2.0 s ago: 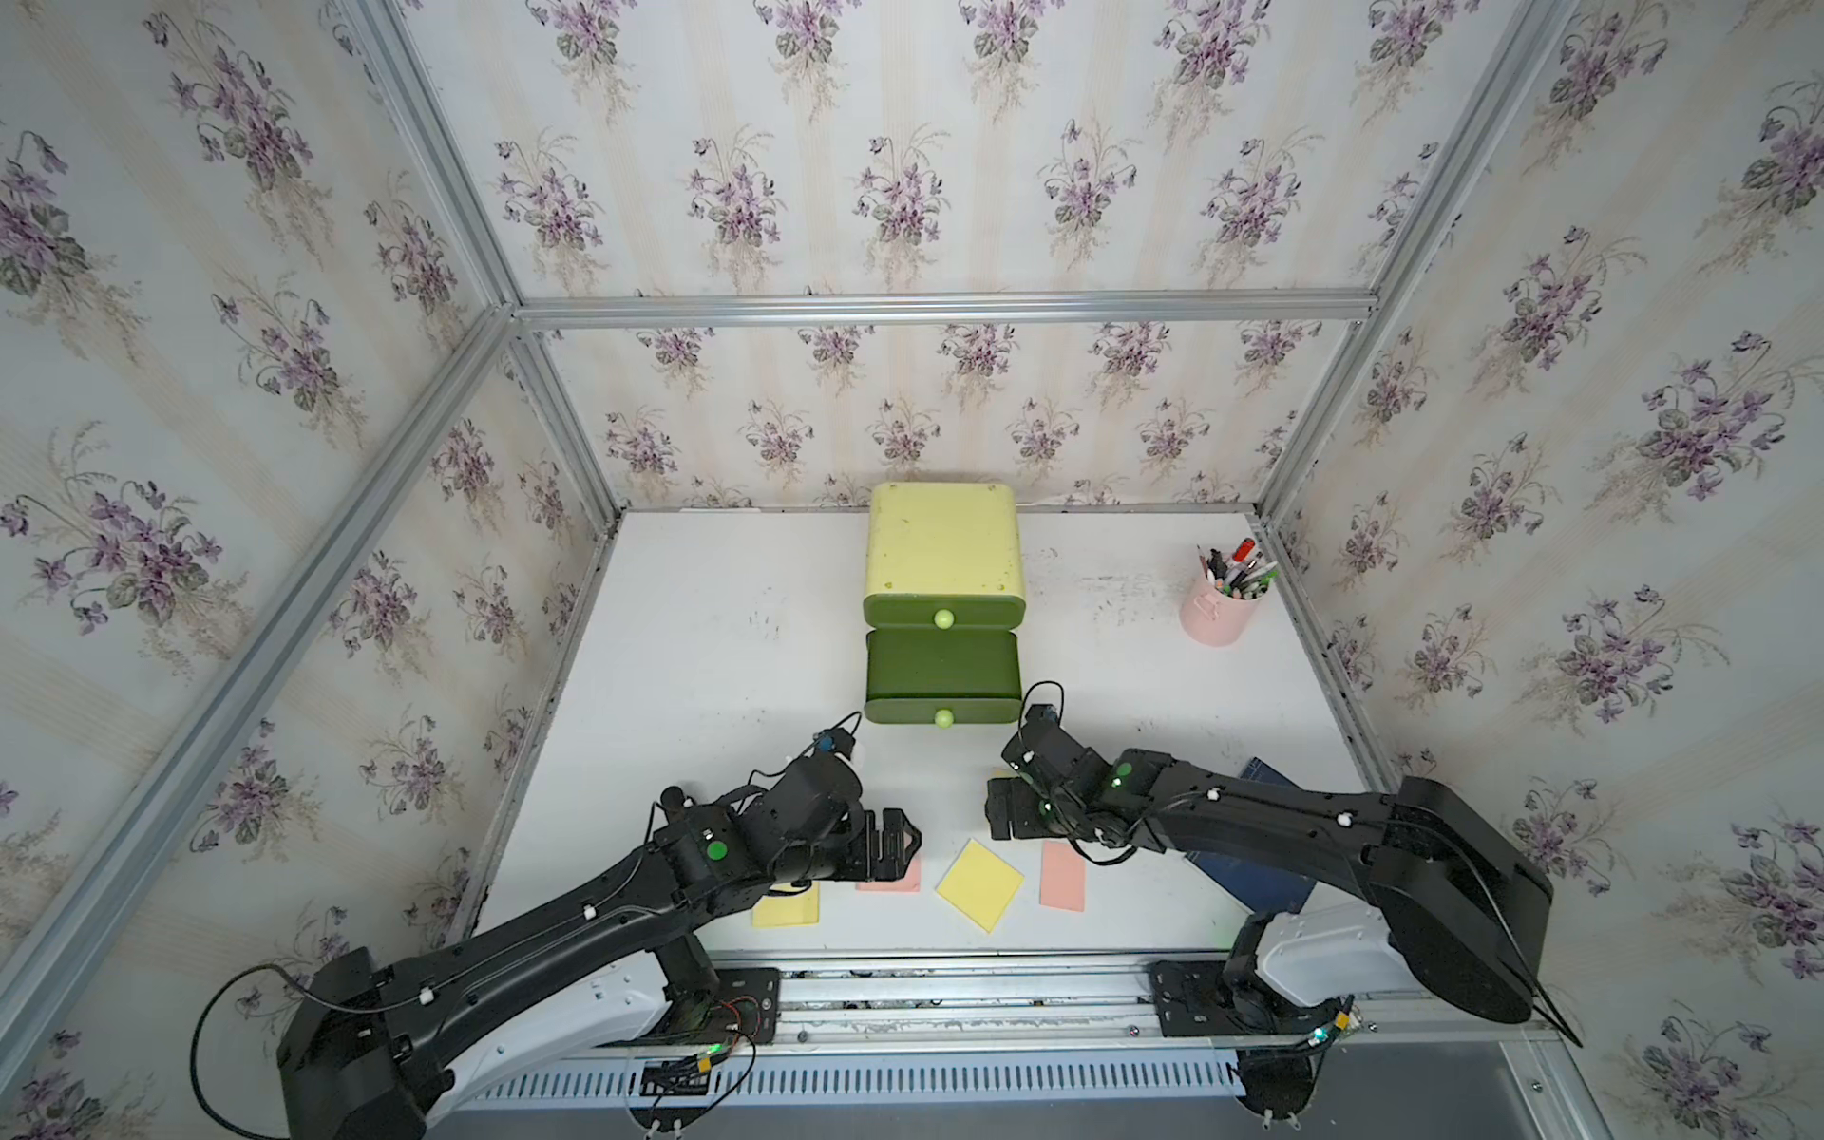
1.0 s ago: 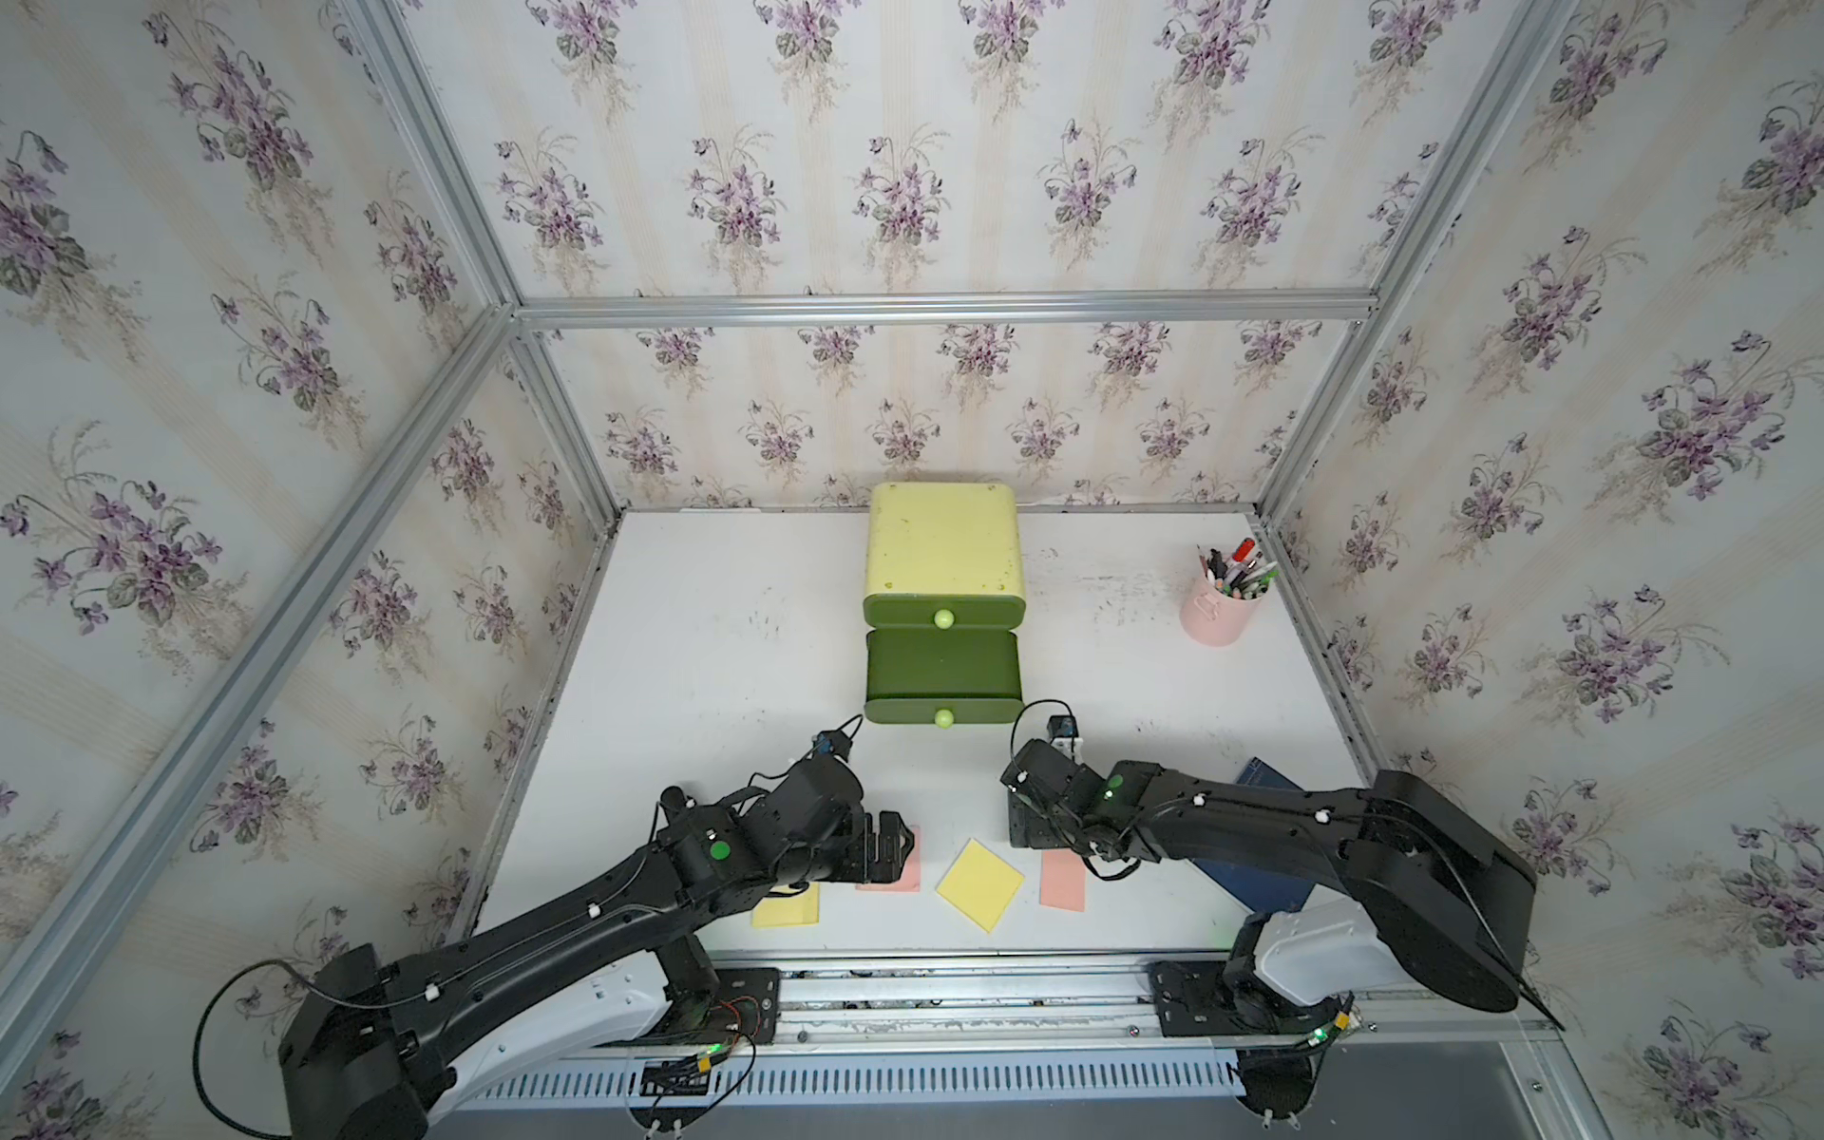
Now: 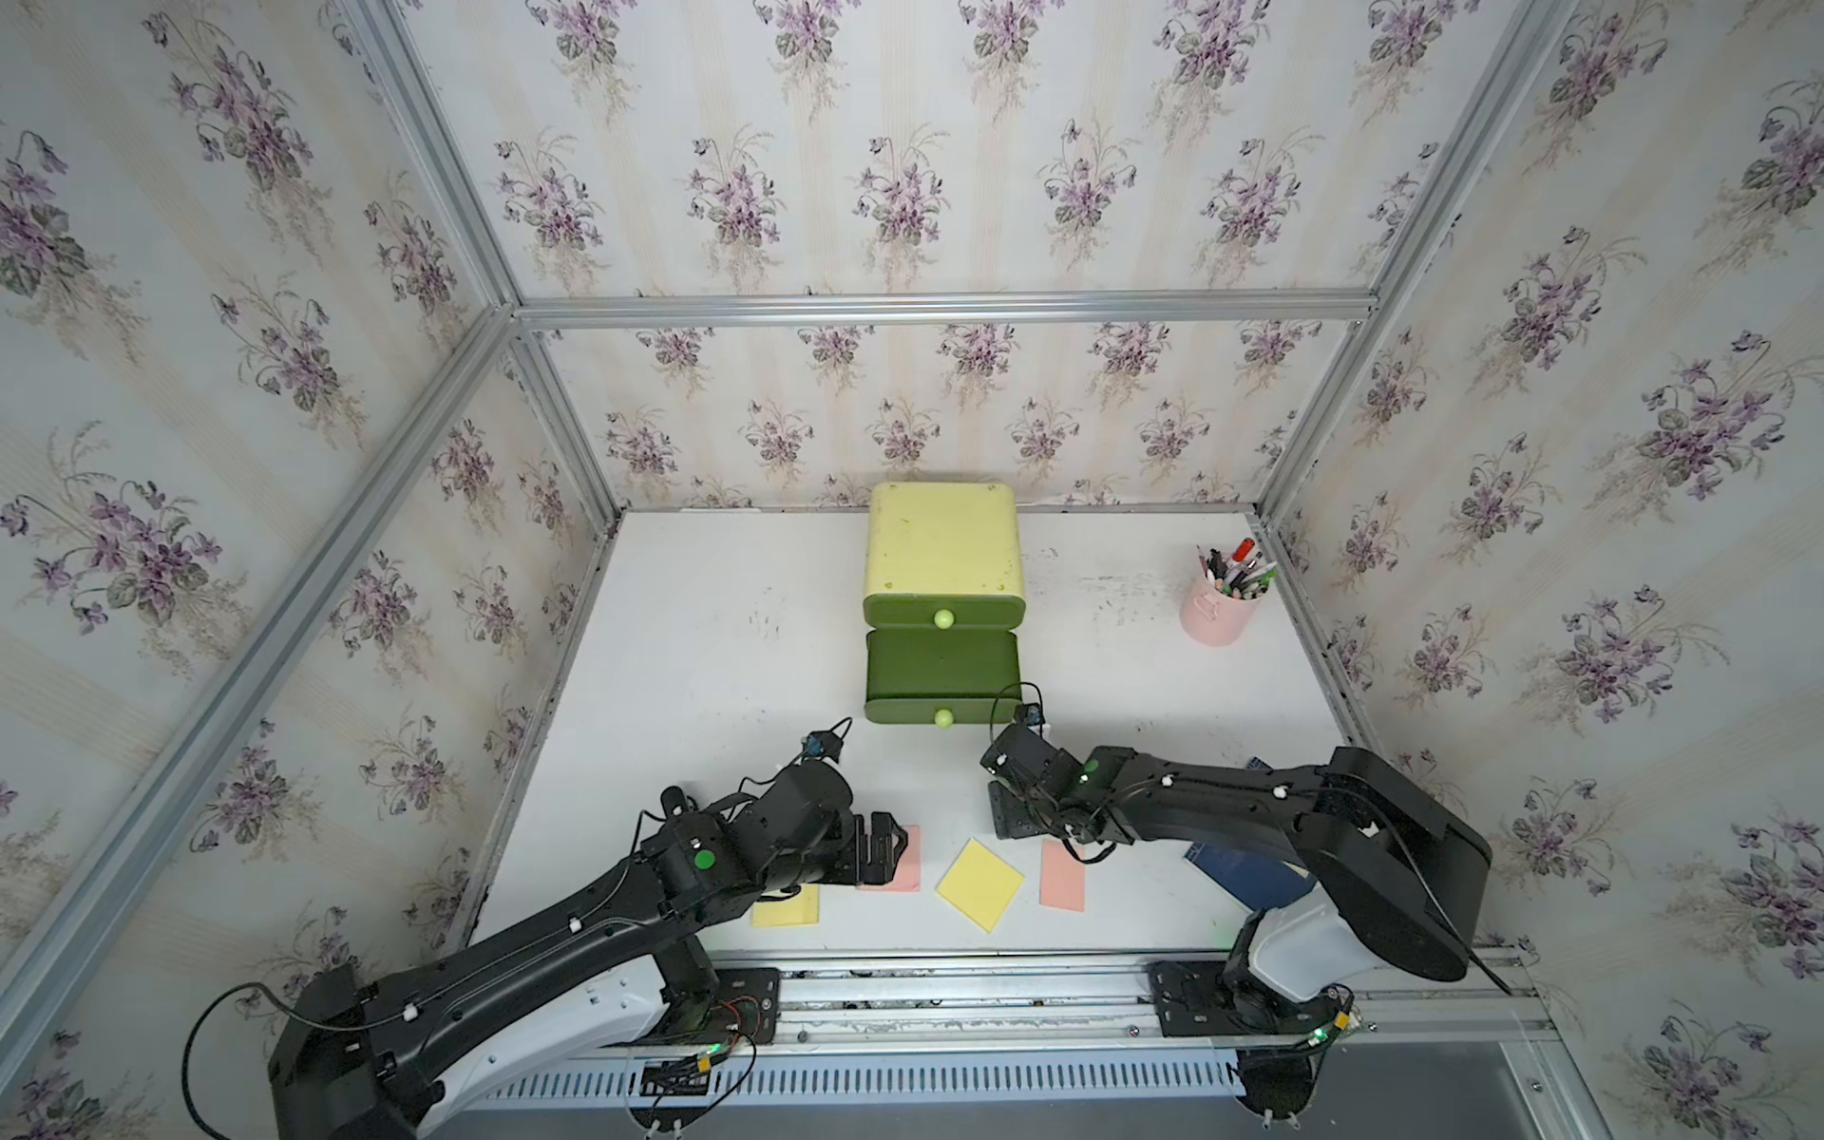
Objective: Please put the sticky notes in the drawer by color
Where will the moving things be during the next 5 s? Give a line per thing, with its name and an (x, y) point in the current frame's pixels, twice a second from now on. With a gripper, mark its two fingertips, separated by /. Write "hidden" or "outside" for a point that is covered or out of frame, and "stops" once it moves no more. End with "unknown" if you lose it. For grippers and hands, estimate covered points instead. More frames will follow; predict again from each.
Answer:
small yellow sticky note pad: hidden hidden (1043, 784) (1000, 693) (977, 661) hidden (975, 678) stops
robot's left gripper: (836, 839)/(905, 840) (836, 838)/(905, 840) (840, 833)/(909, 833) (842, 787)/(912, 788) (838, 804)/(909, 806) (839, 806)/(910, 810) (825, 808)/(898, 810) (759, 876)/(841, 878) (741, 896)/(821, 895) (769, 900)/(835, 901) (781, 900)/(829, 900)
robot's right gripper: (1007, 815)/(1063, 805) (1018, 814)/(1066, 806) (1028, 800)/(1078, 795) (977, 705)/(1031, 702) (963, 674)/(1017, 673) (957, 671)/(1015, 669) (948, 668)/(1014, 667) (990, 692)/(1054, 692) (1006, 735)/(1062, 735) (1013, 747)/(1068, 748) (1016, 752)/(1071, 753)

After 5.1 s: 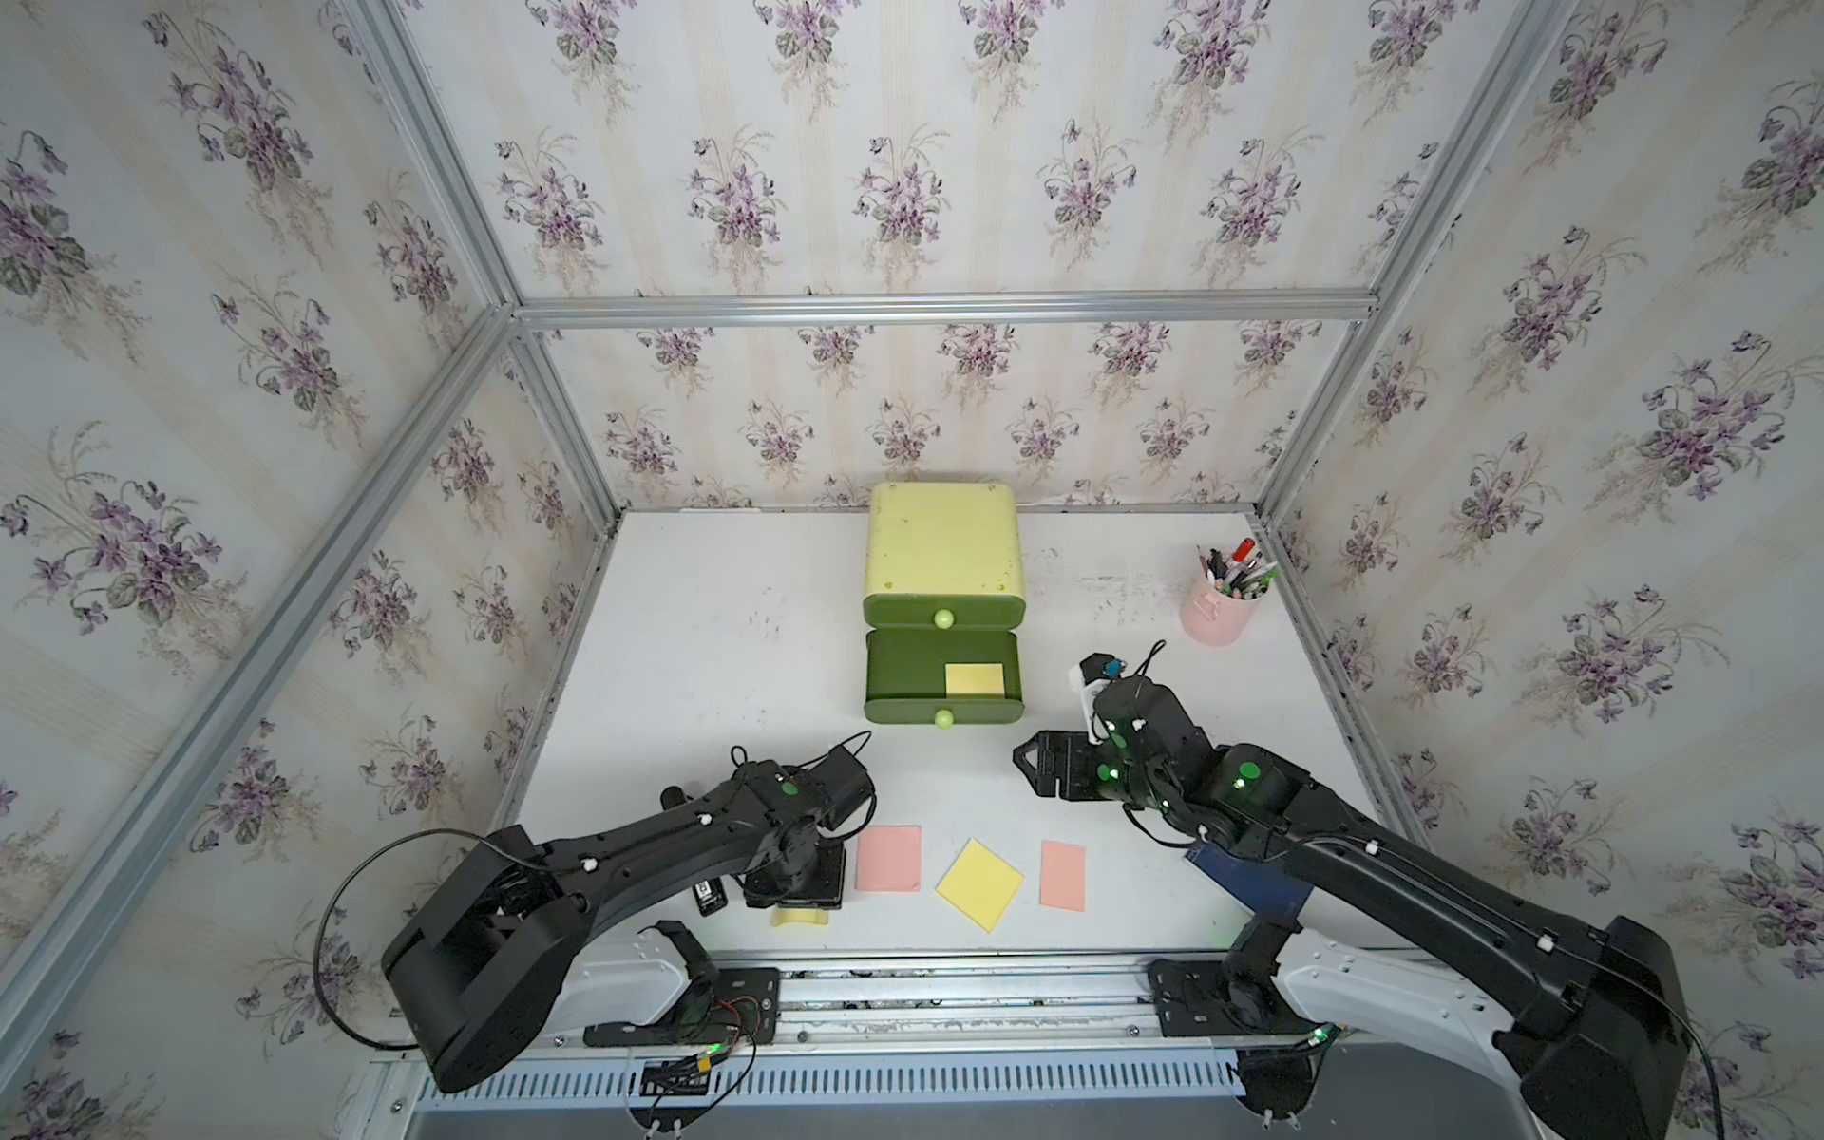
yellow sticky note pad: (801, 895) (835, 789) (889, 704) (897, 686) hidden hidden hidden hidden (909, 681) stops
robot's left gripper: (781, 898)/(829, 899) (812, 787)/(864, 789) (865, 697)/(918, 705) (873, 677)/(924, 685) (879, 671)/(929, 677) (880, 666)/(932, 672) (872, 669)/(934, 675) (881, 690)/(947, 692) (856, 754)/(921, 757) (841, 786)/(907, 787) (831, 805)/(897, 806)
robot's right gripper: (1016, 755)/(1070, 755) (990, 770)/(1030, 767) (1007, 766)/(1048, 764) (1021, 775)/(1062, 774) (1025, 779)/(1066, 779) (1026, 777)/(1069, 776) (1024, 780)/(1068, 779) (1005, 826)/(1052, 818) (990, 916)/(1044, 909) (962, 899)/(1017, 893) (929, 862)/(991, 843)

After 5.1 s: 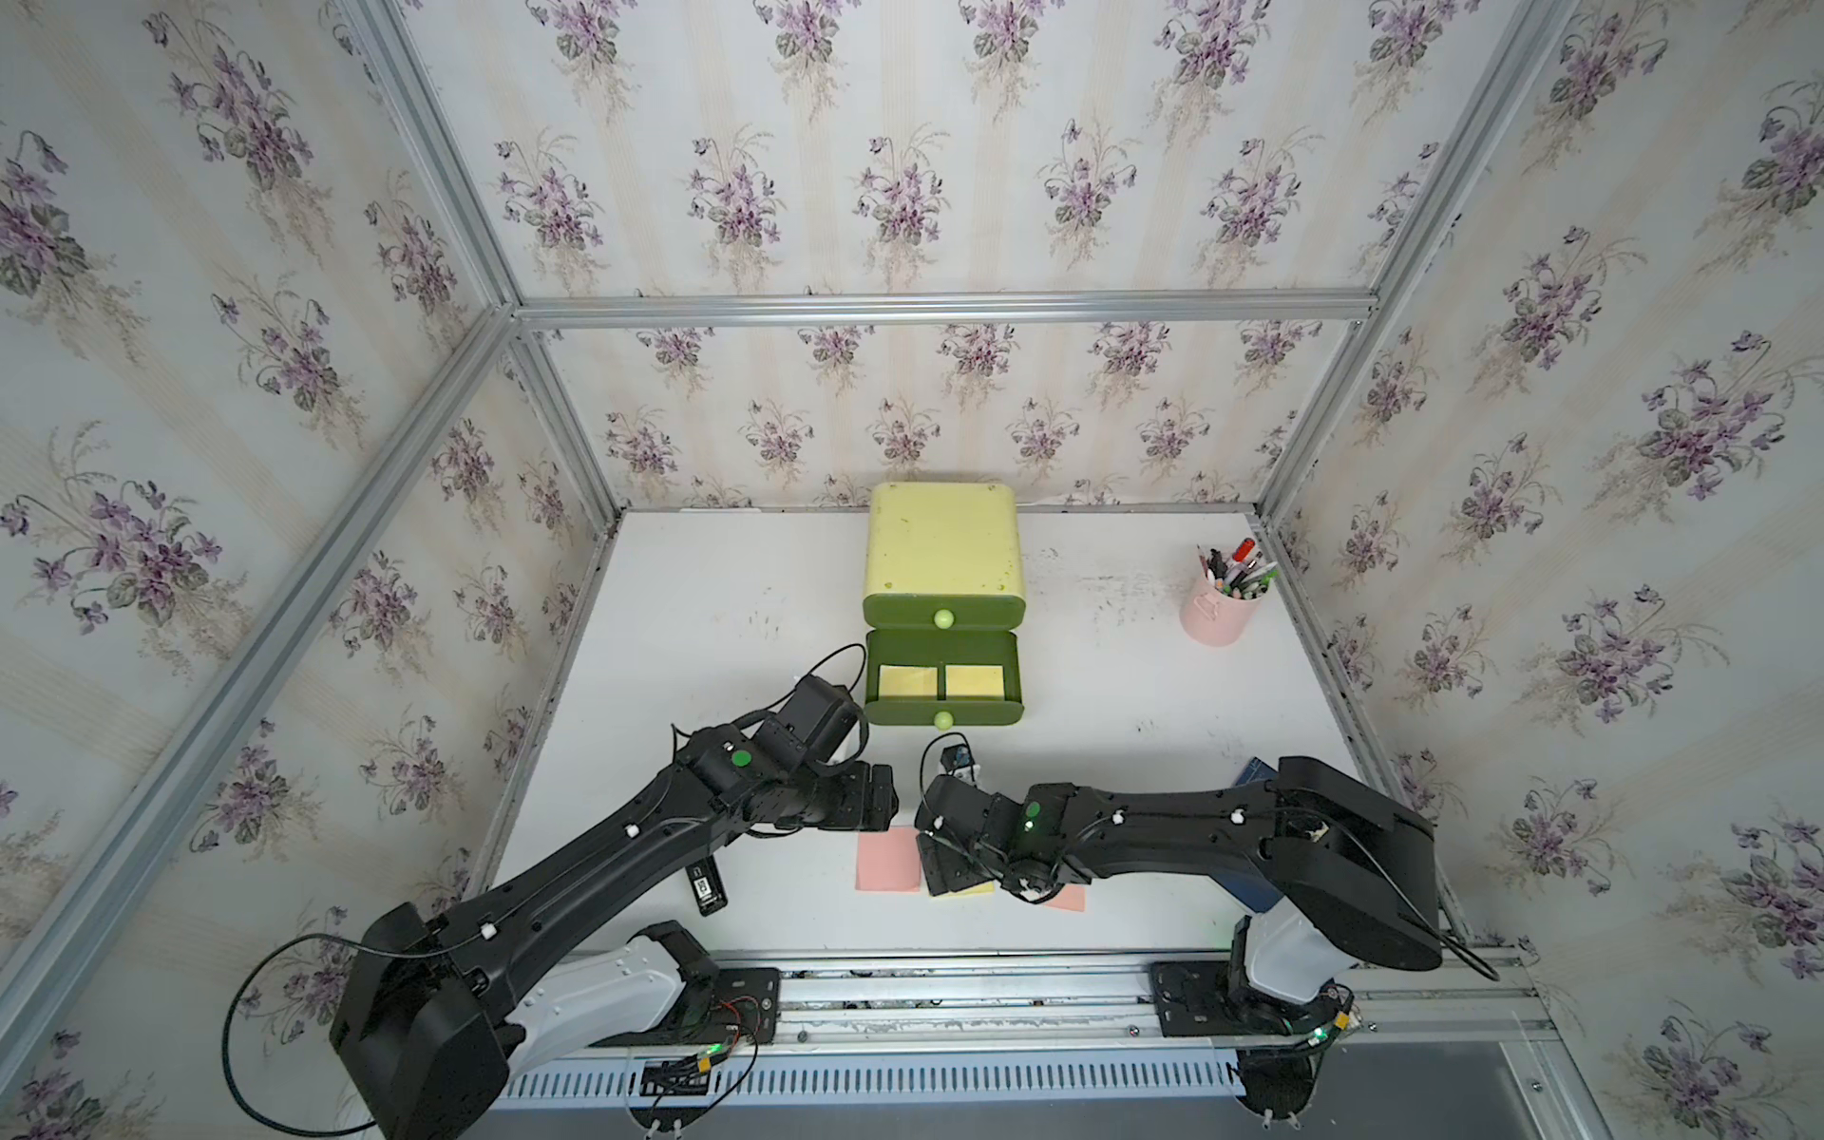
yellow sticky note pad: (969, 866) (961, 866) (989, 872) hidden (992, 875) (992, 875) hidden (963, 732) hidden hidden hidden
robot's right gripper: (929, 863)/(992, 843) (931, 873)/(995, 850) (963, 872)/(1028, 848) (964, 887)/(1034, 859) (959, 889)/(1023, 860) (969, 891)/(1023, 865) (951, 863)/(1001, 841) (945, 751)/(1001, 742) (952, 681)/(1009, 681) stops

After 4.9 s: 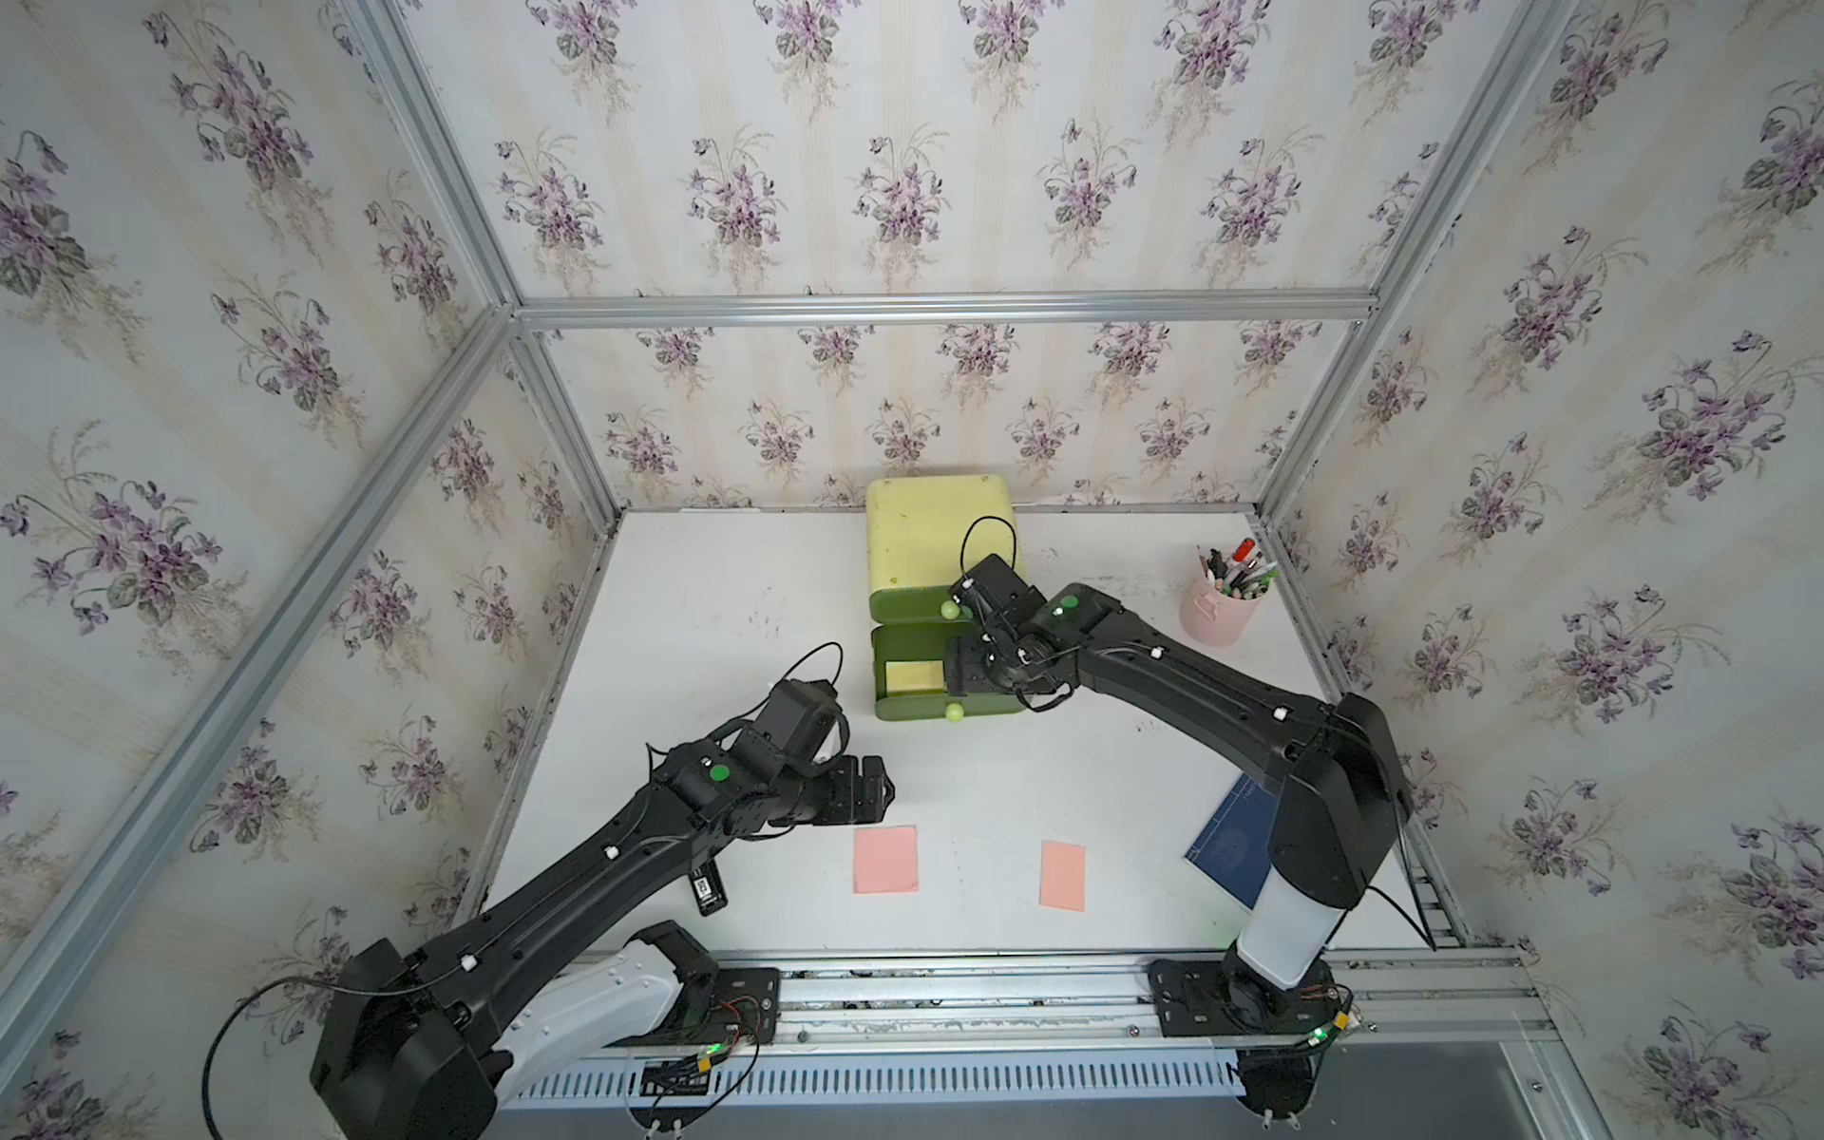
green drawer with round knob: (949, 670) (949, 670) (949, 670) (949, 670) (949, 670) (949, 665) (949, 664) (949, 664) (949, 664) (947, 644) (939, 606)
robot's left gripper: (826, 798)/(892, 794) (831, 788)/(897, 785) (832, 784)/(899, 780) (832, 783)/(899, 781) (834, 778)/(901, 776) (832, 779)/(899, 777) (837, 730)/(905, 730) (834, 557)/(883, 554) (860, 548)/(907, 548) stops
robot's right gripper: (954, 674)/(1014, 673) (969, 669)/(1026, 669) (956, 679)/(989, 678) (950, 675)/(984, 673) (946, 684)/(978, 681) (933, 678)/(965, 674) (951, 665)/(989, 661) (971, 748)/(999, 740) (951, 742)/(982, 729) (935, 704)/(967, 688) (912, 671)/(947, 652)

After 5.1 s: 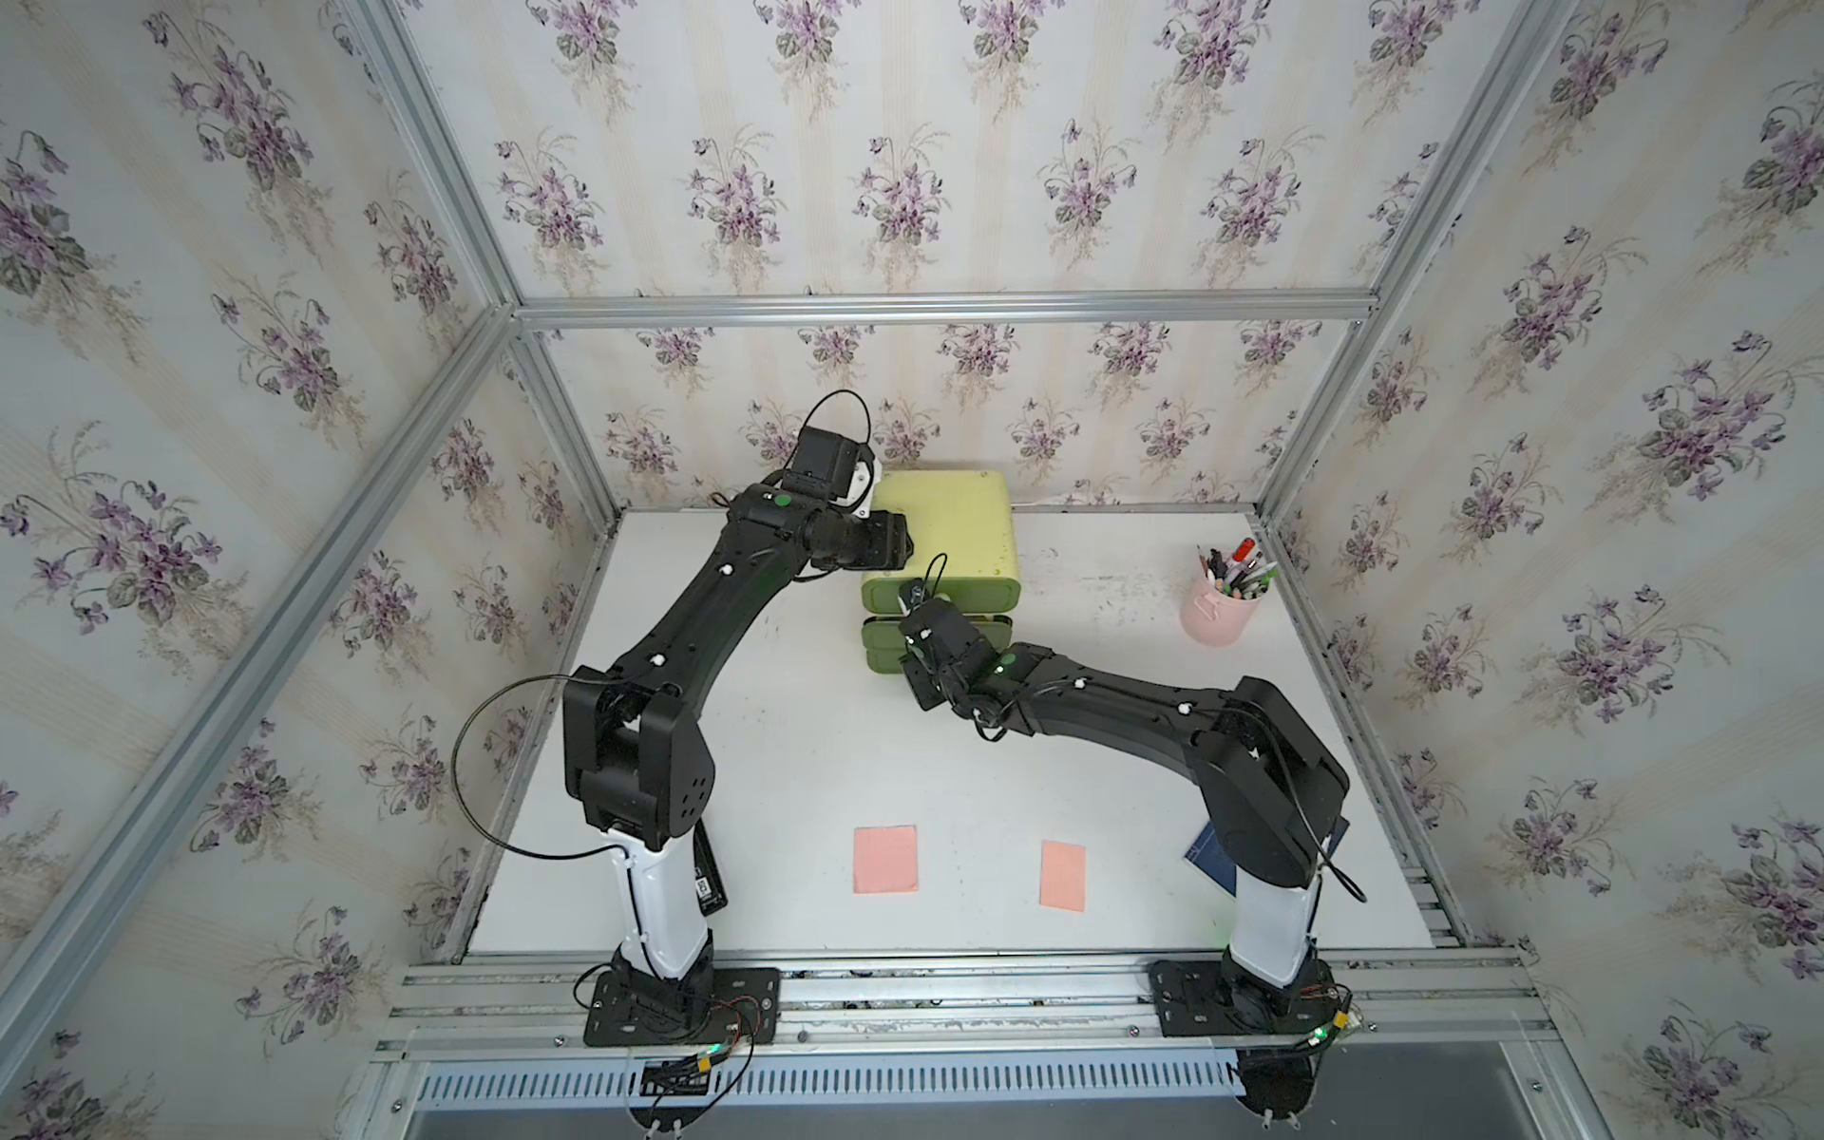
robot's left gripper: (867, 551)/(913, 550) (864, 554)/(912, 552) (844, 551)/(903, 545) (834, 647)/(875, 614) (864, 709)/(889, 666) (896, 709)/(920, 670) (922, 694)/(935, 660) (930, 683)/(940, 653) (932, 666)/(938, 650) stops
robot's right gripper: (910, 664)/(944, 646) (913, 652)/(949, 635) (913, 654)/(952, 637) (982, 667)/(1029, 657) (1020, 635)/(1047, 626) (1002, 628)/(1022, 620) (996, 623)/(1011, 617) stops

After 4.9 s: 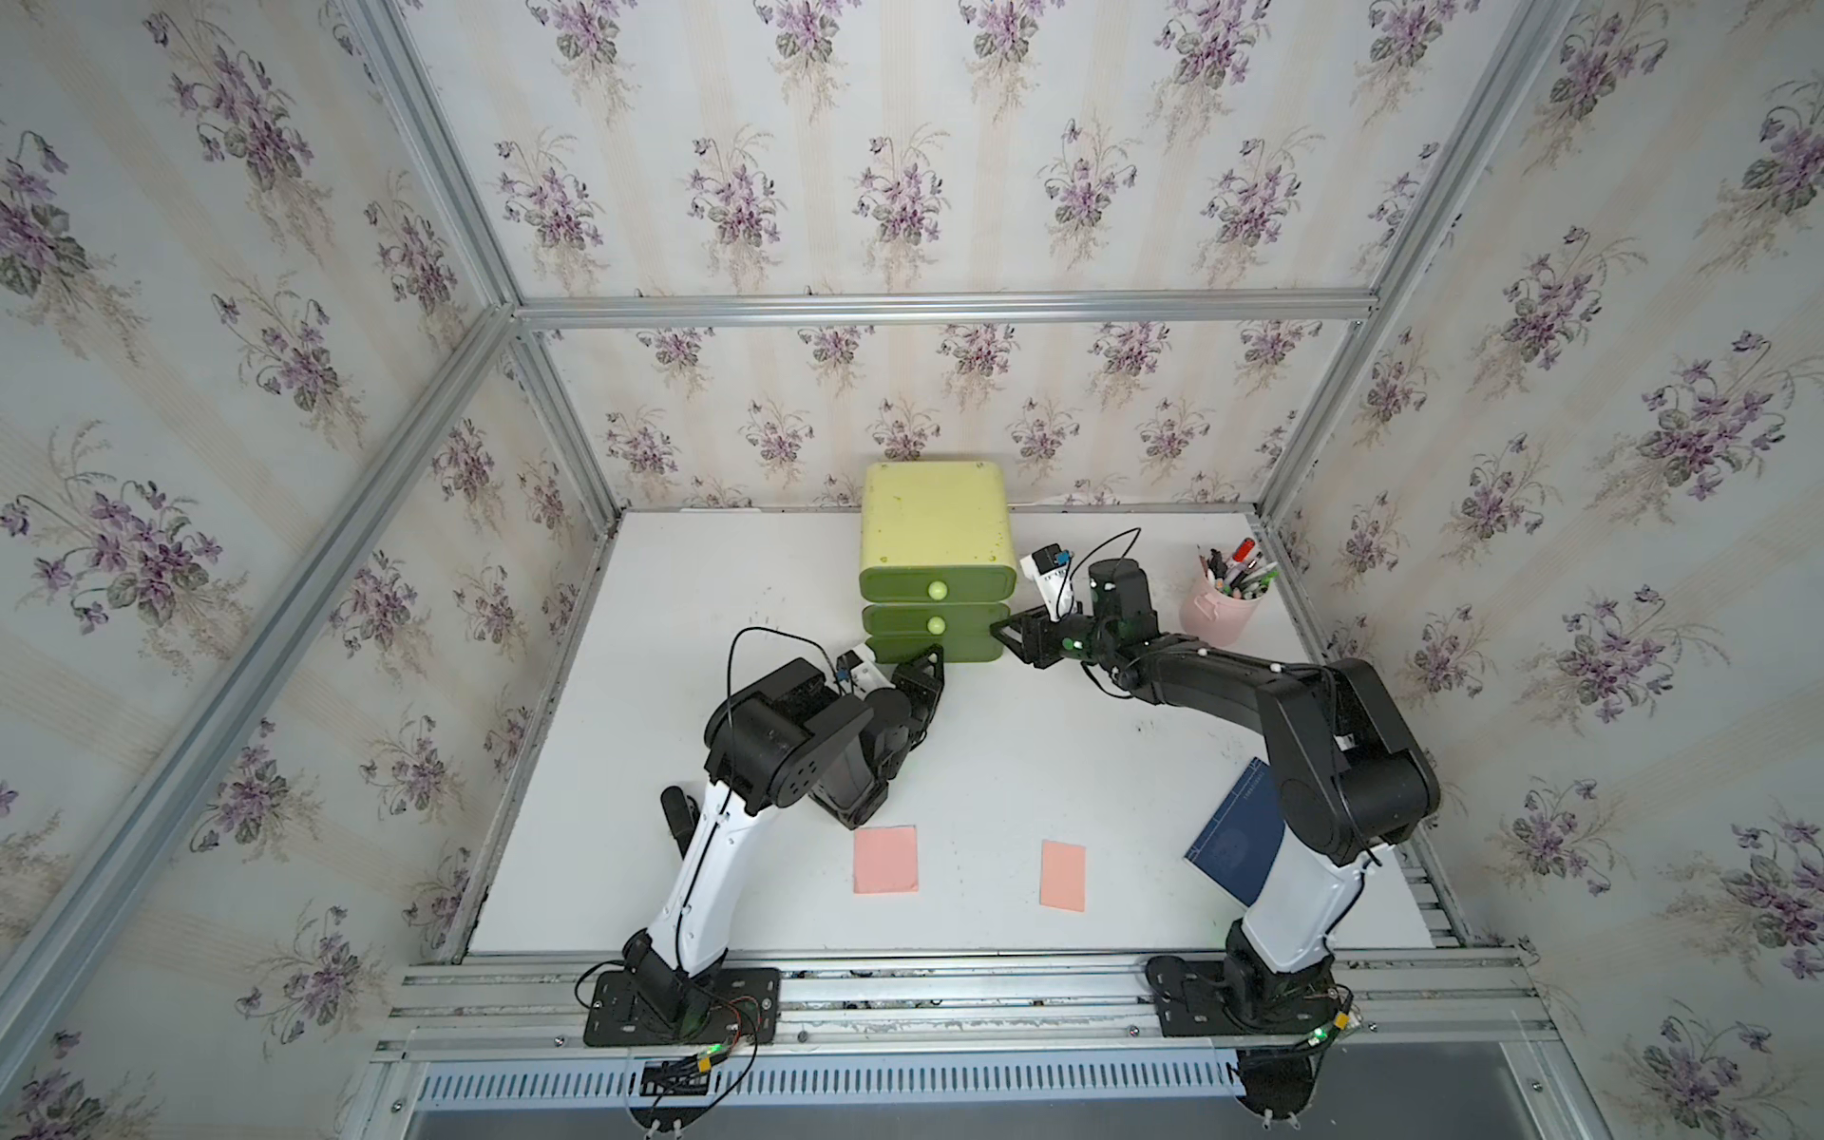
green drawer with round knob: (935, 616) (932, 636) (929, 655) (931, 675) stops
robot's left gripper: (937, 656)/(938, 650) (939, 674)/(941, 667) (933, 706)/(936, 699) (939, 735)/(943, 724) (933, 751)/(944, 725) (915, 776)/(940, 746) (849, 767)/(910, 756) (825, 846)/(902, 858) (842, 869)/(917, 884) (849, 872)/(923, 886) (865, 865)/(940, 873)
robot's right gripper: (990, 629)/(1006, 622) (983, 623)/(1001, 615) (979, 621)/(1000, 614) (979, 628)/(999, 622) (982, 626)/(1005, 620) (994, 632)/(1018, 624) (1015, 661)/(1039, 657) (1061, 760)/(1092, 760) (1054, 785)/(1092, 790) stops

